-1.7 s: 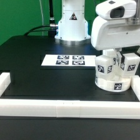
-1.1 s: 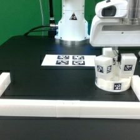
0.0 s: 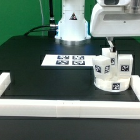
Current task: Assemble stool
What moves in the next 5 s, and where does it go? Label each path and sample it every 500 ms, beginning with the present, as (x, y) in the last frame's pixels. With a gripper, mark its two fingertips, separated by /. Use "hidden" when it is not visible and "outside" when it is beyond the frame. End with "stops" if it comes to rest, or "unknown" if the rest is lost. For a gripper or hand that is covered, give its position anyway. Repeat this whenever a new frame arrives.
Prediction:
round white stool seat: (112, 82) (112, 82) (112, 82) (112, 82) (112, 82) (112, 82) (112, 82) (112, 82) (112, 82) (109, 82) (109, 82)
white stool leg: (125, 67) (125, 67) (125, 67) (125, 67) (125, 67) (125, 67) (125, 67) (125, 67) (125, 67) (121, 67) (120, 68)
white stool leg: (102, 68) (102, 68) (102, 68) (102, 68) (102, 68) (102, 68) (102, 68) (102, 68) (102, 68) (98, 68) (98, 67)
gripper: (117, 53)/outside (116, 54)/outside (121, 56)/(135, 49) (126, 58)/(129, 49) (133, 59)/(123, 49) (133, 60)/(115, 51) (136, 61)/(113, 53) (137, 63)/(112, 56) outside/(116, 57) (129, 63)/(116, 59) (127, 64)/(115, 59)

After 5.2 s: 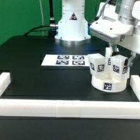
round white stool seat: (109, 82) (113, 82) (113, 83) (113, 83) (113, 83) (113, 83) (113, 83) (114, 84) stops
white stool leg: (120, 68) (123, 68) (123, 68) (123, 69) (123, 69) (125, 68) (126, 68) (128, 68) (129, 69) (130, 69) (130, 69)
white stool leg: (98, 66) (101, 65) (102, 65) (102, 66) (102, 66) (101, 66) (102, 66) (102, 68) (104, 70) (108, 72) (105, 70)
white stool leg: (112, 61) (118, 61) (119, 61) (119, 61) (119, 61) (119, 61) (119, 61) (116, 61) (113, 61) (111, 61) (113, 62)
gripper: (126, 64)/(116, 59) (128, 65)/(121, 59) (126, 65)/(123, 59) (123, 64)/(125, 59) (122, 64)/(128, 60) (120, 62)/(131, 60) (121, 61)/(134, 61) (121, 61)/(135, 62) (125, 60)/(138, 63) (129, 59)/(139, 64) (132, 59)/(139, 65)

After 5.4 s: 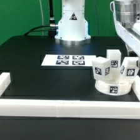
gripper: (134, 59)/(139, 65) (132, 56)/outside (132, 55)/outside (132, 53)/outside (131, 55)/outside (131, 56)/outside (133, 60)/outside (138, 62)/(139, 51) (137, 65)/(132, 54) (131, 68)/(127, 57) (129, 65)/(128, 60)

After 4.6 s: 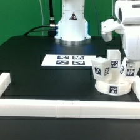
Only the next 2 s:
round white stool seat: (113, 85) (113, 84) (113, 83) (113, 81) (111, 80)
white stool leg: (129, 70) (129, 70) (127, 70) (125, 70) (120, 69)
white stool leg: (102, 70) (102, 68) (101, 67) (100, 65) (99, 63)
white stool leg: (114, 63) (115, 62) (117, 61) (119, 61) (120, 61)
gripper: (131, 67)/(127, 58) (129, 65)/(128, 60) (126, 65)/(131, 59) (122, 65)/(130, 61) (117, 64)/(129, 62)

